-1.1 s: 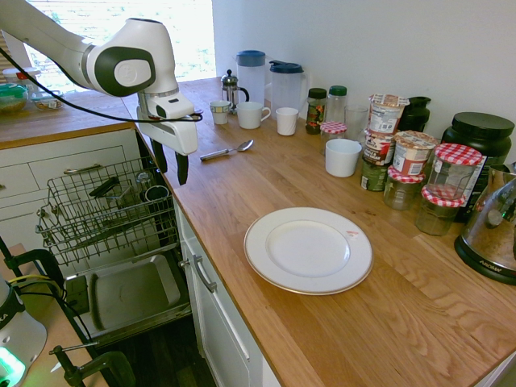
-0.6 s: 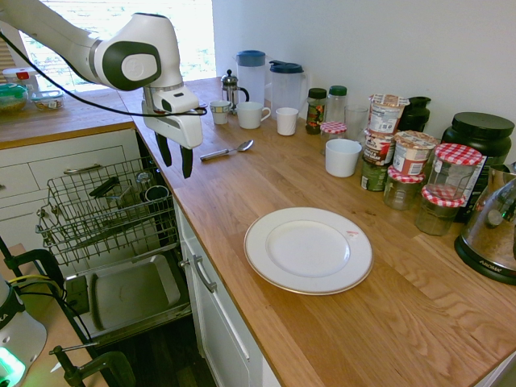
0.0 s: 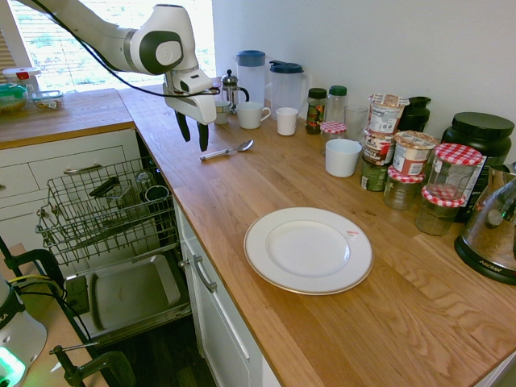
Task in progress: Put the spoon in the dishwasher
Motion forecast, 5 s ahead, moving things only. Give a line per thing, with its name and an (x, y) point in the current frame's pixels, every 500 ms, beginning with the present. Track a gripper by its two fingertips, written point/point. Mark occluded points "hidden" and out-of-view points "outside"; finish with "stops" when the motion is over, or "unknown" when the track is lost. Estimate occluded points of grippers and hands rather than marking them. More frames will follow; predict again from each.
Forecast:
metal spoon: (228, 150) (228, 150) (228, 150) (228, 150) (228, 150) (226, 150) (215, 146) (183, 136) (149, 147) (114, 157) (89, 178)
gripper: (205, 149)/(190, 141) (226, 150)/(213, 143) (238, 155)/(225, 147) (237, 155)/(226, 147) (235, 154)/(228, 149) (230, 151)/(228, 150) (225, 147)/(225, 147) (188, 136)/(188, 136) (168, 141)/(168, 141) (125, 152)/(125, 152) (93, 171)/(93, 171)

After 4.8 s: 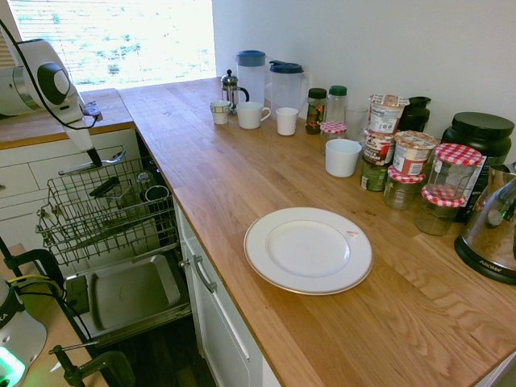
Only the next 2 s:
metal spoon: (93, 164) (87, 188) (93, 197) (98, 210) (100, 214)
gripper: (100, 163)/(100, 162) (90, 187)/(90, 186) (91, 198)/(91, 197) (102, 214)/(102, 213) (103, 215)/(103, 214)

